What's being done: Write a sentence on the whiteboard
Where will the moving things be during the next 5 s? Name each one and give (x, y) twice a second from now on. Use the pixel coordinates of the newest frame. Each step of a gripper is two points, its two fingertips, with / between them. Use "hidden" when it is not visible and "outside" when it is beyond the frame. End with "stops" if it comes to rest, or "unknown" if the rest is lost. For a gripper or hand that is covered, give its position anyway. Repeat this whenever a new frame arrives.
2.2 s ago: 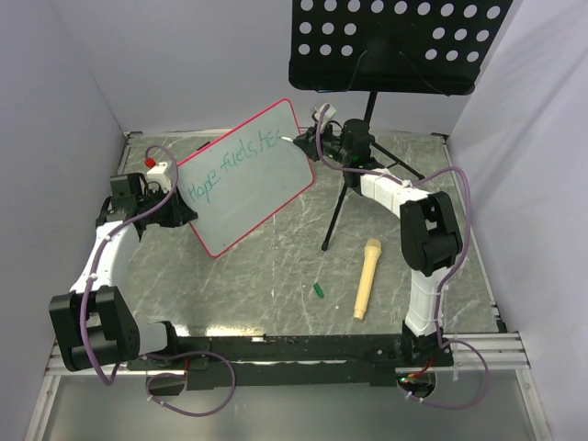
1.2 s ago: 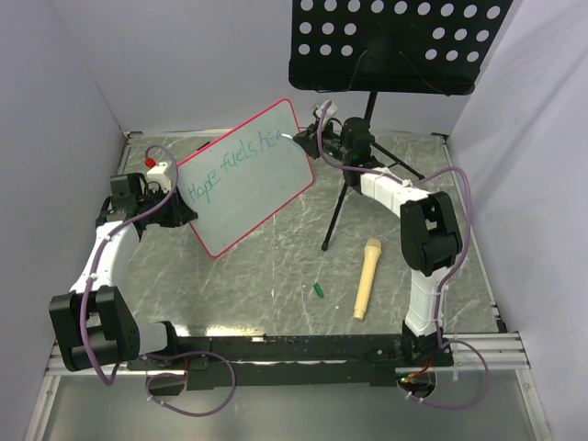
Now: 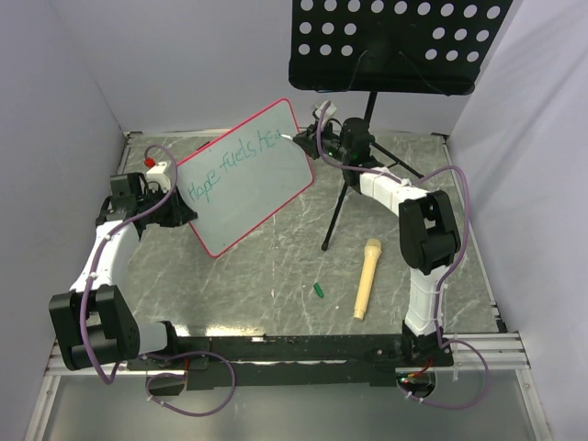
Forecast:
robot's right gripper: (294, 138)/(296, 136) (298, 142)/(299, 140) (299, 141)/(301, 140) (299, 126)/(300, 124) (297, 128)/(298, 126) (295, 130)/(296, 128) (295, 134)/(296, 133) (295, 135)/(296, 133) (295, 142)/(297, 141) (295, 137)/(296, 135) (294, 132)/(295, 131)

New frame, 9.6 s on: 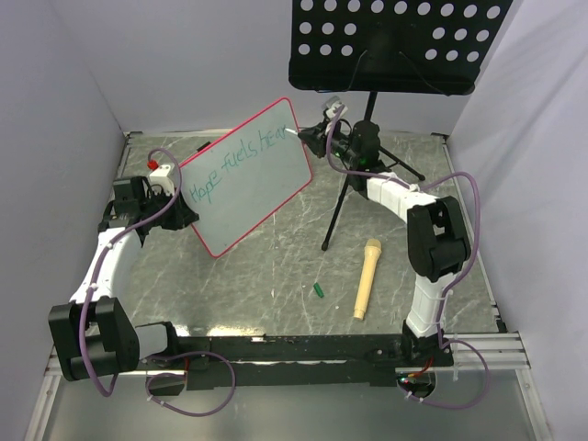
white marker pen: (302, 135) (301, 131) (301, 131) (300, 128) (302, 127) (304, 131) (304, 131) (304, 126) stops
robot's right gripper: (299, 133)/(301, 131) (298, 128)/(300, 127) (298, 128)/(300, 127) (298, 125)/(299, 124) (299, 125)/(300, 123) (301, 128)/(302, 127) (300, 129)/(302, 127) (300, 123)/(302, 122) stops

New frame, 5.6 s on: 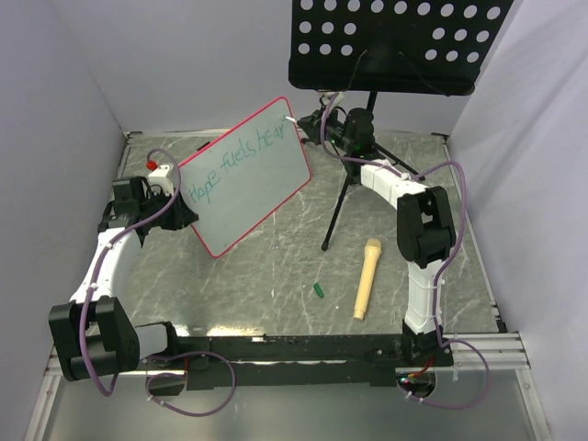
white marker pen: (301, 124) (302, 129) (303, 136) (304, 137) (304, 131) (304, 120) (304, 121) stops
robot's right gripper: (298, 121)/(299, 120) (298, 126)/(299, 124) (299, 134)/(300, 133) (300, 134)/(301, 133) (301, 129)/(303, 128) (301, 117)/(303, 116) (300, 123)/(302, 122) stops

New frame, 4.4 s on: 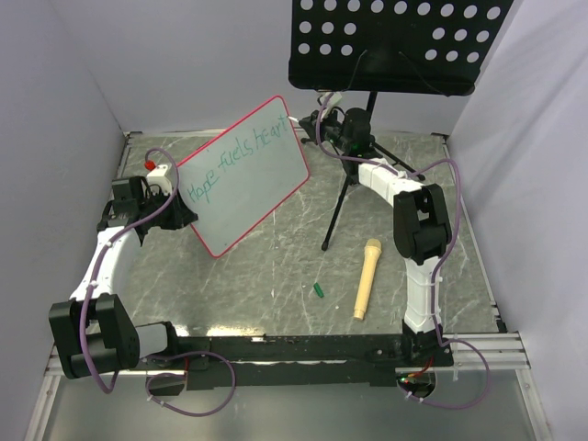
white marker pen: (303, 124) (303, 125) (302, 127) (303, 129) (304, 130) (305, 132) (306, 136) (305, 135) (303, 144) (300, 158) (307, 176)
robot's right gripper: (300, 121)/(301, 120) (298, 122)/(300, 121) (298, 124)/(299, 123) (298, 127)/(300, 126) (299, 127)/(301, 126) (300, 129)/(302, 127) (300, 134)/(301, 133) (300, 137)/(301, 136) (300, 131)/(301, 130) (295, 158)/(296, 156) (309, 179)/(310, 176)

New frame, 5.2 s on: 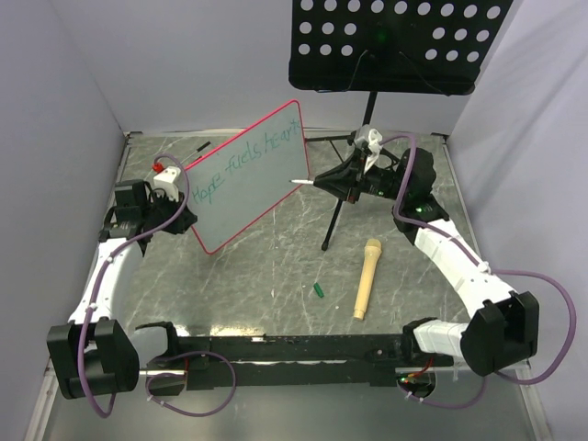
red-framed whiteboard: (248, 175) (246, 177) (241, 176) (231, 171) (224, 162) (221, 151) (214, 145) (201, 143) (188, 142) stops
white marker pen: (312, 183) (319, 187) (322, 190) stops
robot's left gripper: (191, 218)/(194, 218) (192, 220)/(195, 221) (190, 218)/(192, 219) (187, 211)/(189, 211) (184, 195)/(185, 196) (180, 179)/(181, 179) (171, 158)/(173, 158) (156, 148)/(158, 148) (149, 170)/(150, 170) (151, 180)/(153, 181) (149, 186)/(150, 186)
robot's right gripper: (313, 181)/(314, 179) (321, 187)/(321, 185) (324, 187)/(325, 185) (323, 187)/(324, 186) stops

